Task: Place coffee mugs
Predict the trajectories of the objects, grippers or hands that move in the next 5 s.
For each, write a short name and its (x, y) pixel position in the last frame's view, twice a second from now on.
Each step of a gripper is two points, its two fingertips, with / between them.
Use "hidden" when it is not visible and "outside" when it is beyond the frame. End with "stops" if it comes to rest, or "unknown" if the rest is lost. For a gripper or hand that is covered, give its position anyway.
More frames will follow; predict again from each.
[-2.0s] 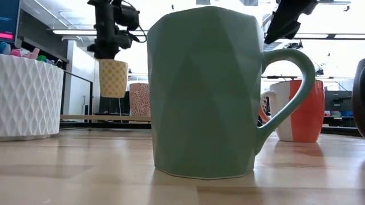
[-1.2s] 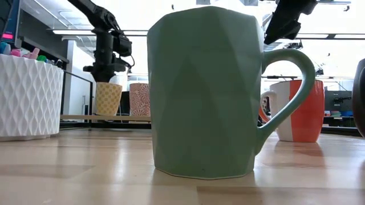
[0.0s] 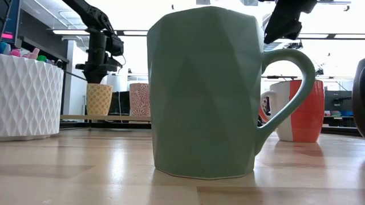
red and white mug: (295, 110) (295, 110) (295, 110) (295, 110) (295, 110) (295, 110) (286, 103) (275, 93) (265, 83) (201, 35) (163, 41)
robot's left gripper: (93, 89)/(95, 89) (93, 87)/(95, 87) (97, 67)/(98, 67) (84, 19)/(84, 16) outside outside outside (70, 3)/outside (66, 3)/(65, 1) (57, 10)/(56, 8) (55, 10)/(54, 8)
robot's right gripper: (263, 44)/(262, 50) (263, 44)/(263, 51) (261, 46)/(261, 53) (264, 46)/(262, 52) (287, 76)/(287, 79) (297, 77)/(293, 79) (298, 104)/(292, 103) (290, 117)/(287, 116) (266, 98)/(266, 98) (184, 14)/(184, 14) (148, 43)/(148, 43)

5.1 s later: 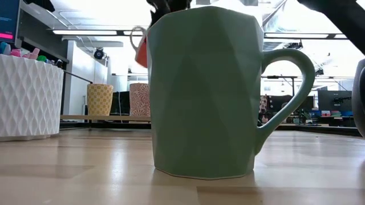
red and white mug: (158, 46) hidden (151, 77) (151, 92) (149, 106) (148, 110) stops
robot's right gripper: (148, 50)/(148, 50) (156, 56)/(156, 56) (143, 53)/(143, 53) (142, 98)/(142, 98) (143, 106)/(143, 106) (135, 105)/(138, 106) (131, 76)/(136, 80) (135, 69)/(139, 71) (141, 68)/(145, 71) (152, 78)/(156, 80) (147, 75)/(151, 77)

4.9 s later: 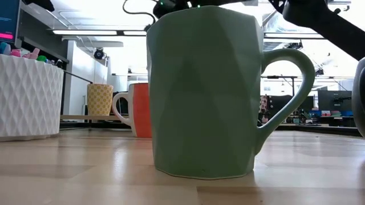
robot's right gripper: (147, 75)/(151, 77) (165, 84)/(169, 85) (167, 88)/(171, 89) (166, 92)/(169, 93) (170, 94)/(174, 95) (173, 95)/(177, 96) (163, 91)/(167, 92) (167, 92)/(170, 93) (173, 94)/(176, 95) (164, 91)/(167, 93) (136, 73)/(139, 74)

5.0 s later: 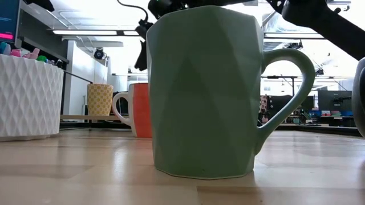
robot's left gripper: (54, 10)/(53, 7) (55, 10)/(54, 8) (75, 17)/(74, 16) (112, 40)/(112, 40) (116, 79)/(117, 78) (122, 86)/(122, 86) (126, 93)/(127, 93) (131, 92)/(132, 91) (136, 90)/(137, 89) (141, 88)/(141, 88) (142, 94)/(143, 94)
robot's right gripper: (136, 73)/(139, 74) (127, 39)/(131, 42) (154, 46)/(157, 48) (192, 39)/(195, 41) (208, 51)/(210, 51) (205, 72)/(208, 71) (202, 71)/(205, 71) (201, 70)/(205, 70) stops

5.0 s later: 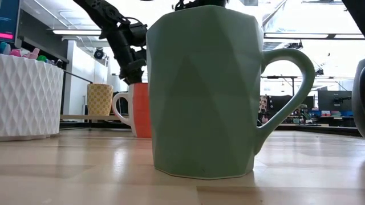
robot's left gripper: (142, 94)/(143, 94) (145, 94)/(146, 94) (138, 96)/(138, 96) (96, 42)/(96, 40) outside outside outside outside outside outside outside
robot's right gripper: (200, 69)/(204, 69) (200, 69)/(204, 69) (200, 69)/(204, 69) (219, 69)/(220, 69) (226, 65)/(226, 65) (227, 63)/(227, 64) (227, 63)/(226, 64) (227, 63)/(226, 63) (229, 61)/(228, 61) (231, 59)/(229, 60) (233, 59)/(230, 60)

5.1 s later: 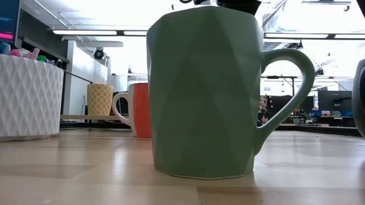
blue and white floral mug: hidden hidden hidden hidden hidden hidden hidden (111, 23) (118, 51) (124, 76) (127, 91)
robot's left gripper: outside outside outside outside outside outside outside (114, 24)/(114, 24) (123, 52)/(124, 52) (122, 73)/(122, 73) (125, 87)/(125, 87)
robot's right gripper: (233, 59)/(230, 60) (231, 59)/(229, 60) (231, 59)/(229, 59) (234, 56)/(231, 57) (239, 52)/(236, 53) (241, 51)/(237, 52) (247, 12)/(244, 14) outside outside outside outside

